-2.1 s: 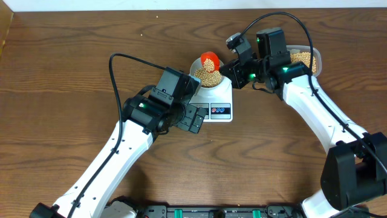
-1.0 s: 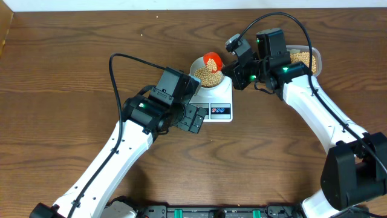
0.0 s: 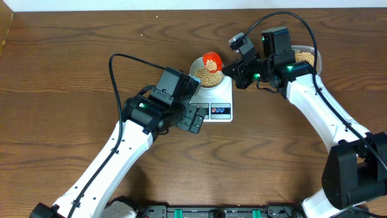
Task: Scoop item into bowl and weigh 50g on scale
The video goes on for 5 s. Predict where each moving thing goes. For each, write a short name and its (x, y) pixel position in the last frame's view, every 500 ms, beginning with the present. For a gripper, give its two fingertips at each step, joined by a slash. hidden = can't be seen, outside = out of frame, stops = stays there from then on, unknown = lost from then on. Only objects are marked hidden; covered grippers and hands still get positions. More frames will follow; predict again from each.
red measuring scoop: (219, 66) (221, 64) (222, 63) (225, 61) (245, 52) (273, 49) (302, 47) (327, 48) (328, 55) (316, 57) (305, 58)
robot's right gripper: (224, 70)/(224, 70) (228, 68)/(228, 68) (228, 68)/(228, 68) (227, 66)/(227, 66) (252, 55)/(252, 55) (281, 45)/(281, 45) (307, 42)/(307, 42) (329, 55)/(329, 55) (330, 59)/(330, 59) (313, 60)/(313, 60) (302, 63)/(302, 63)

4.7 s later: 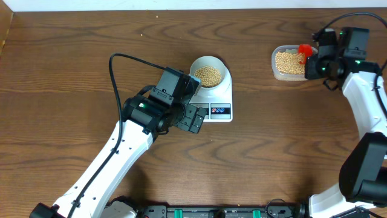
red measuring scoop: (309, 59) (302, 58) (303, 53) (310, 50) (314, 51) (312, 54) (307, 59) (305, 60) (300, 61) (297, 63) (292, 67)
robot's right gripper: (308, 63)/(308, 63) (300, 63)/(300, 63) (304, 53)/(304, 53) (308, 53)/(308, 53) (311, 52)/(311, 52) (310, 54)/(310, 54) (308, 57)/(308, 57) (305, 56)/(305, 56) (298, 54)/(299, 56) (290, 51)/(296, 66) (285, 54)/(293, 70)

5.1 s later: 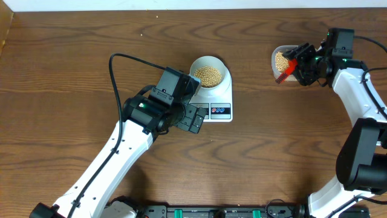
robot's right gripper: (285, 54)/(293, 71) (283, 49)/(297, 70) (298, 31)/(317, 49) (300, 32)/(321, 48) (301, 32)/(323, 49) (301, 35)/(322, 51) (299, 55)/(322, 72) (324, 60)/(364, 66) (311, 84)/(353, 84) (303, 104)/(343, 103) (300, 113)/(340, 113)

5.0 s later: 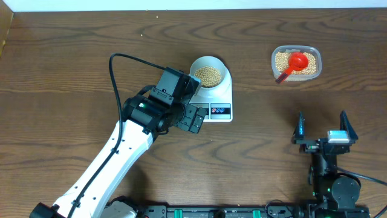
robot's left gripper: (173, 105)/(201, 118) (173, 105)/(201, 118) (173, 105)/(201, 118) (173, 105)/(201, 118) (173, 105)/(201, 118) (173, 105)/(201, 118) (174, 105)/(200, 118) (167, 83)/(199, 96) (153, 80)/(188, 92) (142, 100)/(176, 110) (131, 112)/(163, 119)
robot's right gripper: (301, 113)/(340, 112) (292, 122)/(327, 120) stops

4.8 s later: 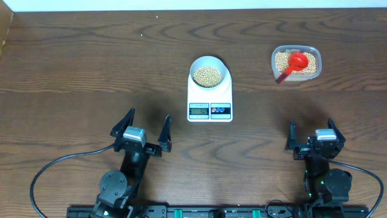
robot's left gripper: (135, 109)/(168, 117) (123, 116)/(155, 120) (106, 124)/(138, 121) stops

